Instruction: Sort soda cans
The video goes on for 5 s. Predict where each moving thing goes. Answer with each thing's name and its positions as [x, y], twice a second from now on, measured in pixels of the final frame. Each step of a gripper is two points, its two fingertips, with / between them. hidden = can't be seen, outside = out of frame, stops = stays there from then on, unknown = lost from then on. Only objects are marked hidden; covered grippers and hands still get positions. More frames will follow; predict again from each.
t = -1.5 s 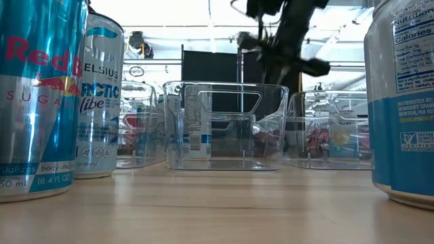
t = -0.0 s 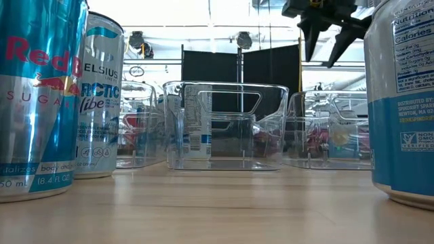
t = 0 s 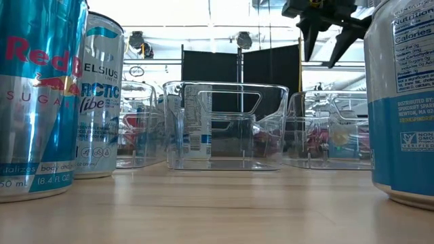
blue and white Spindrift can: [344, 134] [344, 134] [344, 134] [344, 134] [344, 134] [341, 130] [322, 98] [299, 68] [295, 91] [292, 118] [284, 130]
robot's left gripper: [95, 22]/[89, 11] [95, 22]/[89, 11] [100, 17]/[94, 6] stops
robot's right gripper: [307, 62]/[329, 68] [295, 60]/[334, 70] [320, 84]/[353, 81] [326, 103]/[356, 102] [329, 121]/[360, 121] [329, 132]/[353, 133] [310, 93]/[330, 99] [286, 49]/[306, 61] [279, 86]/[301, 90] [271, 110]/[294, 115] [266, 124]/[293, 129]

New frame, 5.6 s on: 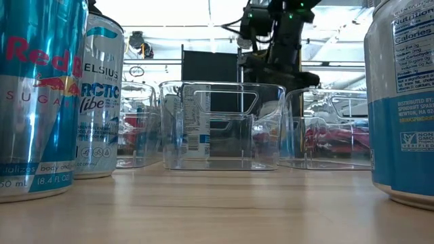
blue and white Spindrift can: [406, 102] [406, 102] [406, 102] [407, 102] [409, 102] [414, 103] [376, 67] [316, 29] [265, 20] [304, 51] [315, 88]
robot's right gripper: [255, 105]/[282, 111] [298, 56]/[325, 60] outside/[366, 15] outside/[413, 30] [385, 22]/[418, 54] outside outside outside outside/[273, 8] [322, 34]/[334, 42] [322, 75]/[331, 79]

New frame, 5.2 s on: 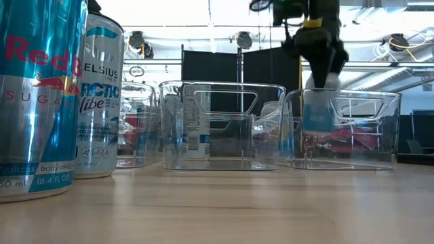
blue and white Spindrift can: [320, 103] [315, 120] [311, 131] stops
robot's left gripper: [106, 22]/[101, 12] [106, 23]/[102, 13] [106, 23]/[102, 14] [107, 23]/[102, 14] [108, 22]/[103, 12] [122, 18]/[118, 8] [130, 32]/[126, 18] [135, 46]/[142, 32] [140, 77]/[144, 71] [144, 95]/[141, 91] [151, 103]/[147, 101]
robot's right gripper: [320, 90]/[328, 93] [309, 106]/[318, 108] [309, 124]/[319, 124] [303, 120]/[319, 120] [312, 78]/[336, 84] [314, 47]/[341, 59] [316, 50]/[342, 61] [318, 50]/[344, 61] [314, 50]/[339, 60] [313, 50]/[338, 60] [310, 49]/[335, 59]

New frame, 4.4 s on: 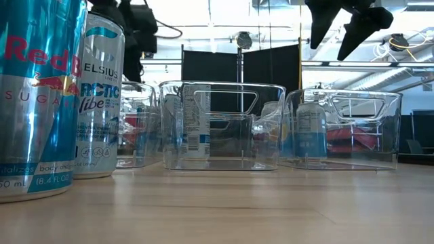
blue and silver Red Bull can: [140, 129] [140, 129] [140, 129] [140, 129] [139, 129] [138, 129] [138, 129] [138, 129] [138, 129] [135, 116] [126, 82]
robot's left gripper: [142, 91]/[140, 87] [150, 100]/[147, 98] [154, 109]/[151, 108] [144, 103]/[142, 100] [146, 105]/[144, 102] [147, 106]/[146, 104] [149, 102]/[147, 99] [147, 114]/[146, 111] [146, 119]/[145, 117] [146, 104]/[148, 101] [119, 66]/[123, 58]
robot's right gripper: [313, 50]/[339, 60] [310, 49]/[335, 59] [310, 49]/[334, 59] [310, 49]/[334, 59] [310, 49]/[334, 59] [308, 48]/[330, 58] [307, 47]/[328, 57] [307, 47]/[327, 57] [307, 47]/[327, 57] [304, 45]/[325, 57] [302, 44]/[323, 56]

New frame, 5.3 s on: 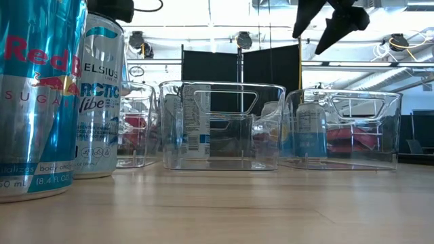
blue and silver Red Bull can: [118, 64] [130, 87] [140, 107] [149, 123] stops
robot's left gripper: [112, 57]/[115, 45] [133, 79]/[136, 72] [154, 100]/[158, 95] [152, 113]/[158, 110] [154, 114]/[161, 110] [153, 91]/[160, 84] [149, 65]/[158, 55] [159, 79]/[175, 71] [160, 94]/[176, 87] [164, 94]/[180, 88] [164, 100]/[180, 95]
robot's right gripper: [295, 39]/[316, 54] [289, 34]/[309, 51] [289, 34]/[309, 51] [290, 34]/[310, 51] [294, 28]/[313, 48] [292, 25]/[311, 46] [289, 23]/[309, 45] [286, 20]/[306, 43] stops

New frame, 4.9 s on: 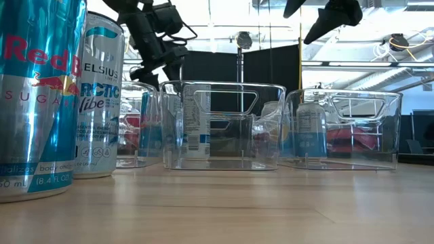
slim white Celsius can: [176, 125] [176, 125] [168, 119] [157, 110] hidden [121, 94] [121, 111] [119, 103] [131, 60] [170, 20] [180, 43]
robot's left gripper: [164, 97]/[180, 91] [164, 108]/[180, 104] [159, 108]/[171, 104] [130, 75]/[143, 70] [102, 50]/[112, 39] [114, 66]/[123, 54] [123, 90]/[132, 84] [118, 88]/[127, 79] [122, 45]/[128, 27] [165, 3]/outside [180, 35]/[179, 18]
robot's right gripper: [285, 20]/[305, 43] [284, 19]/[304, 43] [284, 19]/[304, 42] [284, 19]/[303, 42] [279, 14]/[299, 40] [269, 3]/[290, 33] outside/[285, 30] outside/[284, 29] outside/[284, 29] outside/[284, 29] outside/[283, 27]

